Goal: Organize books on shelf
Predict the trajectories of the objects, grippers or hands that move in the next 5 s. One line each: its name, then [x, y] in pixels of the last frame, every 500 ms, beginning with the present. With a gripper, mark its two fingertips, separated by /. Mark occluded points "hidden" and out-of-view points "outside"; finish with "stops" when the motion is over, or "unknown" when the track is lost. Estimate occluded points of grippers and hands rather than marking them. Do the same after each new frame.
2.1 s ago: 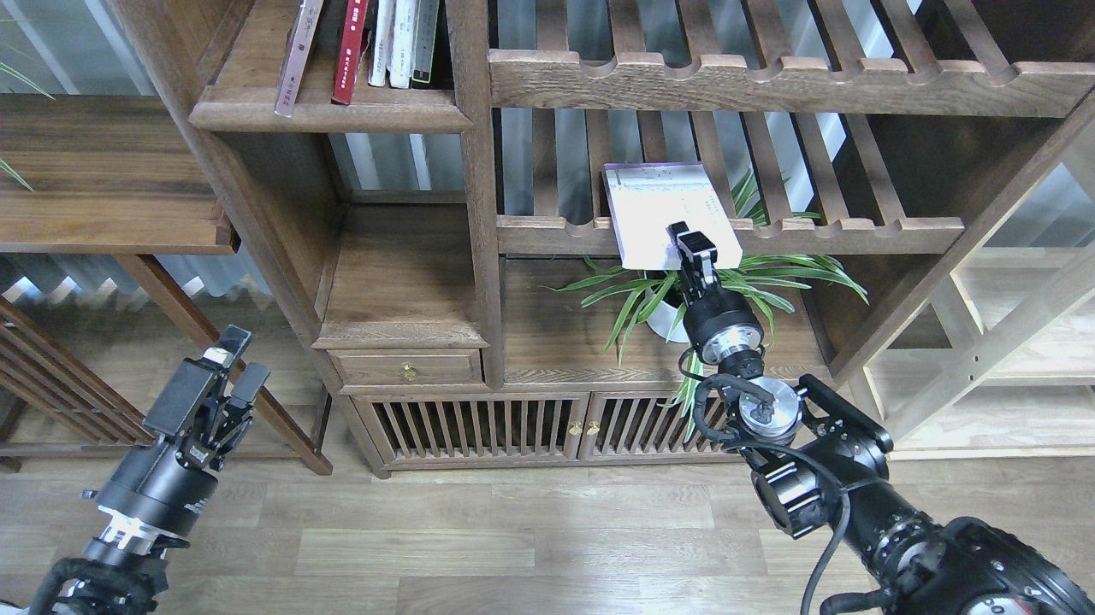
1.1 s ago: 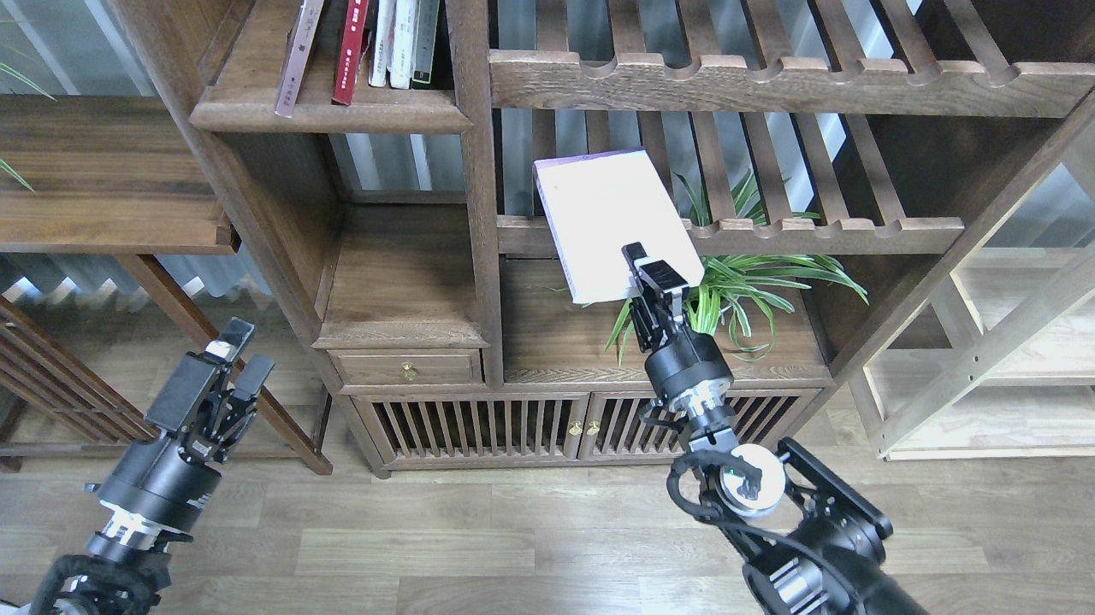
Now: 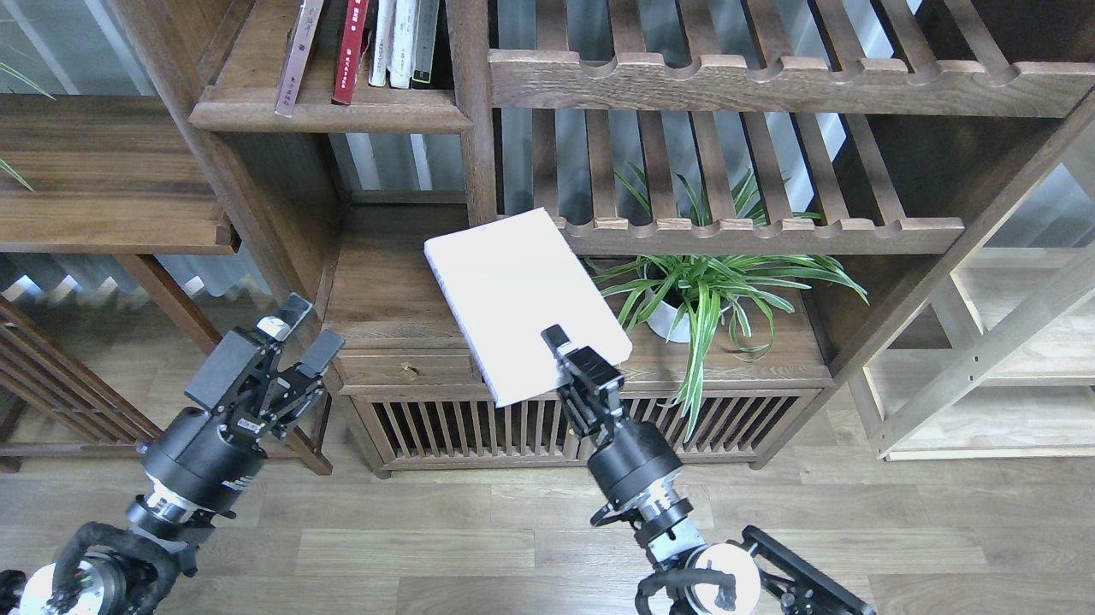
pale lavender book: [525, 306] [482, 332] [454, 352] [441, 359] [439, 363] [436, 359] [433, 350] [431, 347] [432, 348] [433, 350] [419, 333]
robot's left gripper: [302, 291]/[377, 345] [299, 323]/[368, 380] [301, 342]/[369, 394] [329, 342]/[394, 393] [359, 328]/[420, 378] [384, 320]/[445, 374] [403, 314]/[442, 348] [414, 330]/[437, 351] [419, 361]/[431, 372] [420, 358]/[421, 359] [412, 350]/[412, 350]
robot's right gripper: [552, 335]/[540, 341] [518, 354]/[505, 362] [490, 376]/[478, 385] [478, 380]/[466, 390] [475, 385]/[463, 395] [475, 385]/[462, 395] [475, 384]/[462, 394] [475, 385]/[462, 395] [475, 385]/[462, 396] [476, 383]/[461, 396] [501, 372]/[451, 412]

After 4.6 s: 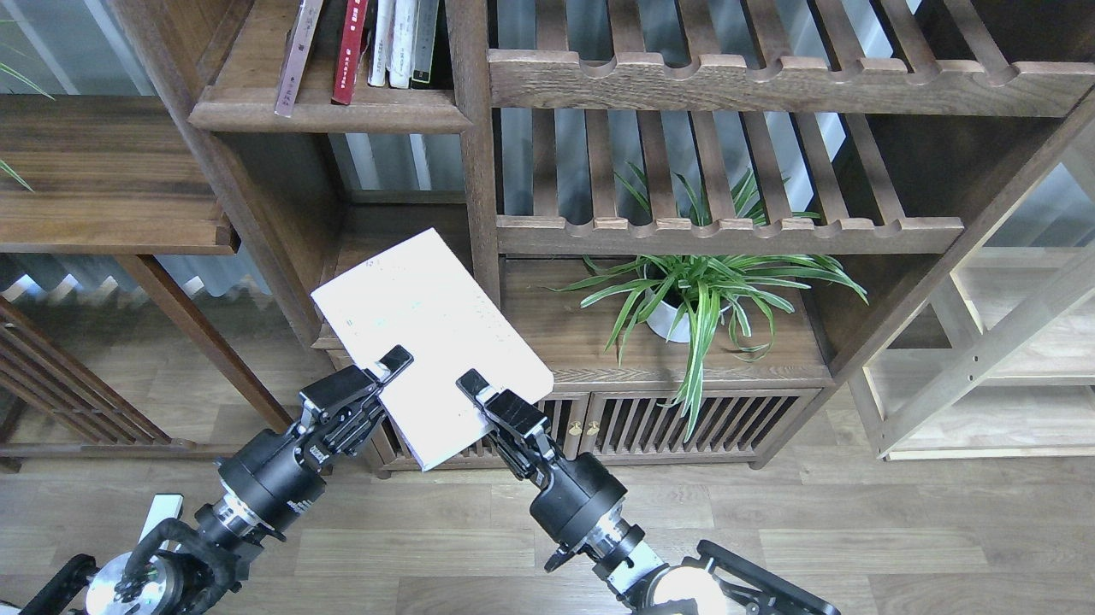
pale lavender book: [431, 349] [413, 327] [400, 303] [345, 266] [290, 229] [204, 188] [135, 121] [99, 68] [83, 39] [86, 19] [97, 12]
robot's left gripper: [419, 355]/[419, 356] [413, 351]/[414, 352] [394, 317]/[395, 318] [351, 280]/[352, 281] [294, 252]/[296, 254] [200, 212]/[202, 215] [122, 133]/[124, 137] [52, 60]/[58, 68] [36, 10]/[42, 20] outside outside
robot's right gripper: [477, 383]/[460, 397] [512, 368]/[451, 416] [595, 320]/[529, 355] [644, 281]/[577, 309] [685, 261]/[618, 283] [697, 251]/[630, 272] [701, 250]/[633, 270] [699, 243]/[632, 264] [697, 236]/[629, 257] [696, 228]/[628, 249] [697, 225]/[628, 246]

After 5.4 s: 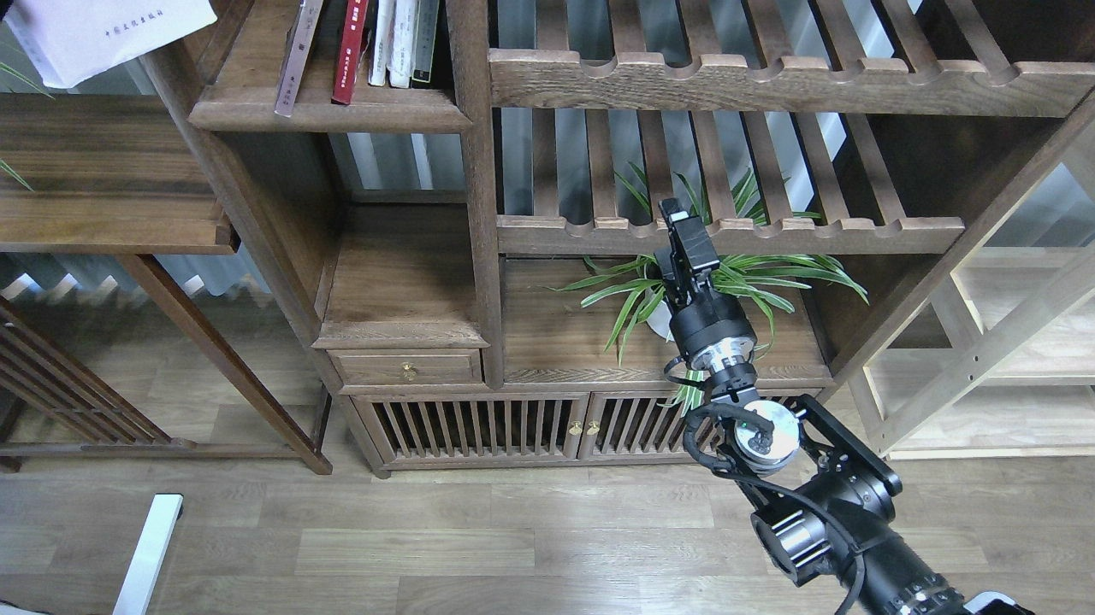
pale lavender book: [106, 9] [172, 5] [226, 3] [270, 2] [271, 4] [272, 6] [259, 27] stops
robot's left gripper: outside outside outside outside outside outside outside outside outside [251, 20]/[309, 97] unknown
robot's right gripper: [698, 223]/[629, 243] [704, 219]/[634, 238] [706, 217]/[636, 234] [712, 211]/[641, 227] [719, 208]/[647, 223] [723, 208]/[651, 222] [724, 208]/[652, 222] [718, 201]/[646, 215] [692, 186]/[618, 205] [671, 191]/[597, 213] unknown

